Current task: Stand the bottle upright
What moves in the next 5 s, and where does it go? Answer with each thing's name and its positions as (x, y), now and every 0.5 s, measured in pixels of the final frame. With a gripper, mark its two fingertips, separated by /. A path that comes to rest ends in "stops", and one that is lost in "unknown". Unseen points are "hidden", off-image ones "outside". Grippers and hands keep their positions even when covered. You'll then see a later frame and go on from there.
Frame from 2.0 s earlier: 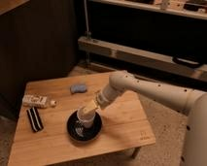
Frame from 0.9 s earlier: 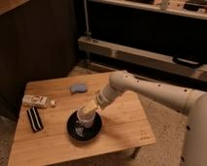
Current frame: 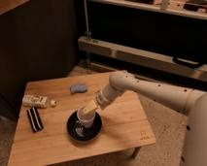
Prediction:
robot's right gripper: (84, 112)/(99, 107) (83, 105)/(98, 97) (83, 95)/(92, 81) (77, 95)/(82, 78) (76, 95)/(81, 77) (74, 95)/(81, 77) (75, 95)/(81, 77) (75, 95)/(81, 77) (72, 91)/(77, 70) (63, 86)/(67, 65) (60, 88)/(62, 68)

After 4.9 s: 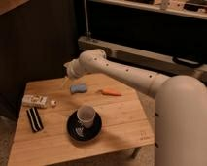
robot's right gripper: (61, 87)/(63, 67) (58, 93)/(60, 73) (54, 102)/(56, 82) (55, 101)/(59, 83) (52, 103)/(54, 85) (51, 106)/(52, 88) (50, 108)/(53, 90) (49, 109)/(53, 91) (49, 109)/(54, 92) (48, 110)/(53, 92) (49, 108)/(53, 95)

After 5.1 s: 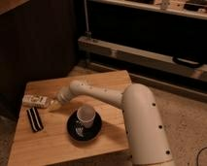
clear plastic bottle with white label: (38, 101) (38, 102) (40, 99) (46, 96) (52, 93) (59, 93) (66, 93) (73, 91) (79, 91) (83, 90) (86, 91)
robot's right gripper: (49, 107)/(52, 96) (50, 103)/(51, 99) (52, 100)/(53, 96) (61, 93)/(61, 88) (65, 92)/(65, 87) (74, 91)/(73, 86) (80, 91)/(80, 86) (86, 90)/(86, 85) (90, 89)/(90, 84) (94, 88)/(95, 83) (98, 89)/(98, 84)

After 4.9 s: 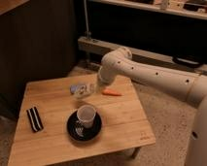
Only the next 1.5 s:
clear plastic bottle with white label: (85, 91) (89, 93) (91, 94) (91, 95)
robot's right gripper: (97, 89)/(97, 83) (100, 89)/(100, 84) (102, 90)/(101, 85) (101, 90)/(101, 85)

